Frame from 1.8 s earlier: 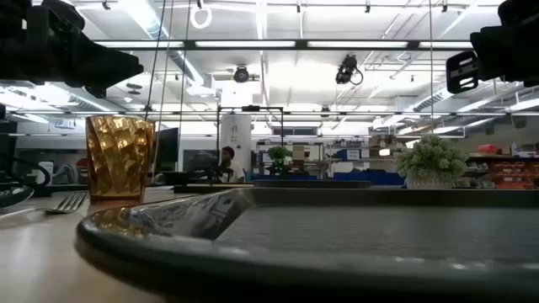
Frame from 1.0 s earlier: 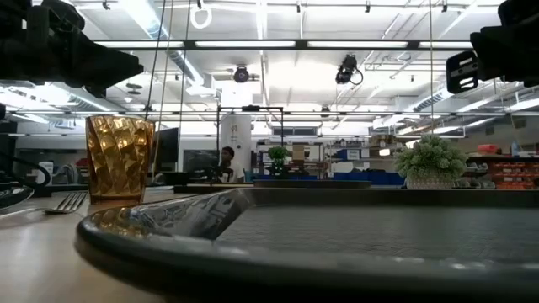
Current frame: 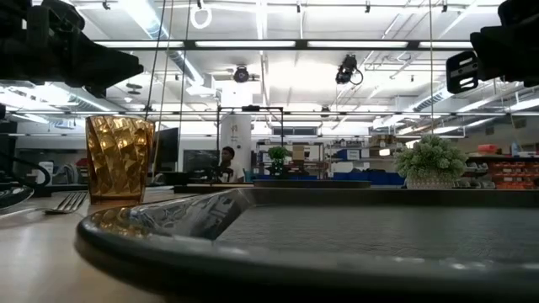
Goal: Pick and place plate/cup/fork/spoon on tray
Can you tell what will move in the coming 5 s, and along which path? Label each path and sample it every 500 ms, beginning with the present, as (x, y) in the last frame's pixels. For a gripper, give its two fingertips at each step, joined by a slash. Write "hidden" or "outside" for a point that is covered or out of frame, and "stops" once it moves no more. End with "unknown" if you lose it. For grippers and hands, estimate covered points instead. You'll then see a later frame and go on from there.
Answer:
amber textured cup: (120, 160) (120, 160) (120, 160) (120, 160) (120, 160) (120, 160) (120, 160) (120, 160) (120, 160) (142, 149) (199, 122)
left gripper: (143, 69)/(138, 59) (143, 69)/(138, 59) (143, 70)/(139, 58) (144, 75)/(143, 58) (144, 77)/(144, 64) (141, 87)/(144, 76) (138, 105)/(143, 95) (130, 126)/(135, 120) (123, 140)/(127, 136) (140, 137)/(145, 135) (190, 114)/(195, 113)

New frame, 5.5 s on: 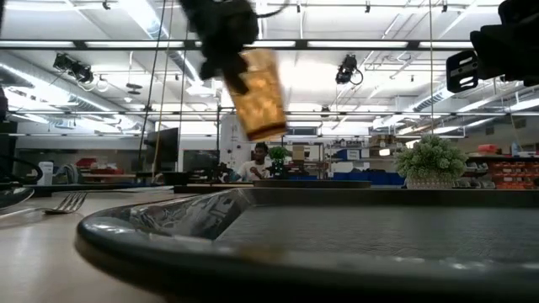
amber textured cup: (256, 94) (353, 115) (393, 139) (404, 149) (410, 149) (421, 149) (468, 151) (476, 152) (495, 154) (511, 156) (525, 157)
left gripper: (239, 91)/(244, 92) (330, 113)/(338, 111) (372, 126)/(380, 122) (362, 114)/(369, 108) (340, 108)/(343, 101) (351, 159)/(356, 155) (402, 165)/(408, 160) (446, 198)/(452, 194) (464, 205)/(470, 200) (481, 207)/(487, 202) (500, 209)/(507, 203)

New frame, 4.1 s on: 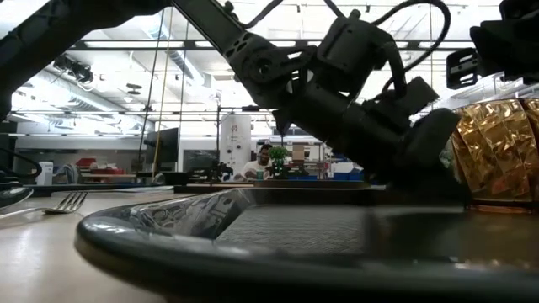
amber textured cup: (499, 155) (514, 156) (528, 157) (537, 158) stops
left gripper: (466, 205)/(472, 200) (485, 207)/(491, 202) (504, 209)/(511, 204) (510, 179)/(516, 174) (513, 182)/(519, 178) (517, 187)/(524, 182) (448, 172)/(454, 167) (369, 177)/(374, 175) (292, 138)/(296, 137) (281, 161)/(281, 158) (278, 180)/(276, 177)

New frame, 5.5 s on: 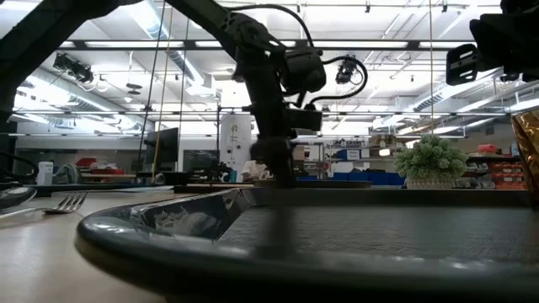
dark round plate: (312, 187) (301, 186) (320, 167) (387, 140) (474, 93) (510, 115) (533, 135) (537, 175) hidden (536, 195) (536, 195)
left gripper: (289, 192)/(284, 192) (287, 191)/(283, 190) (286, 155)/(280, 155) (293, 129)/(285, 133) (348, 102)/(338, 111) (411, 126)/(400, 139) (467, 140)/(456, 160) (512, 163)/(502, 182) (531, 137)/(528, 151) (525, 171)/(518, 184) (516, 201)/(505, 215)
right gripper: (470, 25)/(481, 17) (470, 24)/(481, 16) (470, 21)/(481, 13) (470, 19)/(481, 10) (470, 16)/(481, 8) (470, 15)/(481, 7) (470, 13)/(481, 6) stops

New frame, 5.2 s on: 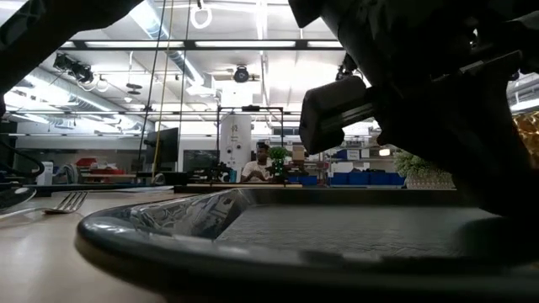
fork with orange handle: (29, 210) (29, 210) (29, 210) (29, 210) (29, 210) (29, 210) (29, 210) (20, 211) (32, 209) (37, 209) (80, 158)
left gripper: (517, 202)/(505, 215) (499, 170)/(483, 189) (435, 136)/(422, 147) (242, 130)/(236, 132) (136, 118)/(130, 120) (101, 150)/(89, 151) (66, 181)/(48, 182) (37, 215)/(25, 216) (37, 216)/(27, 218) (37, 217)/(27, 218) (114, 158)/(108, 161)

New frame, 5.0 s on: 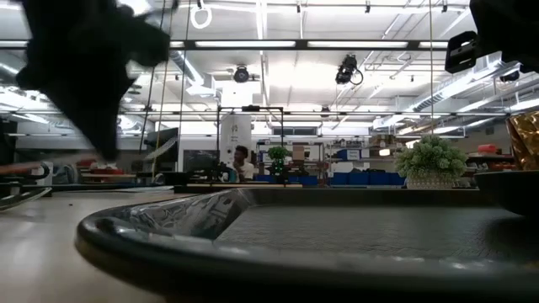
fork with orange handle: (80, 158) (167, 132) (254, 106) (323, 106) (378, 77) (445, 60) (459, 115) (444, 177) (436, 205) (431, 228) (429, 229)
left gripper: (114, 158)/(108, 161) (197, 126)/(189, 131) (280, 95)/(269, 101) (341, 103)/(332, 110) (375, 80)/(368, 90) (407, 59)/(399, 71) (418, 105)/(409, 115) (403, 158)/(392, 165) (401, 186)/(390, 194) (371, 193)/(359, 201) (295, 156)/(284, 160)

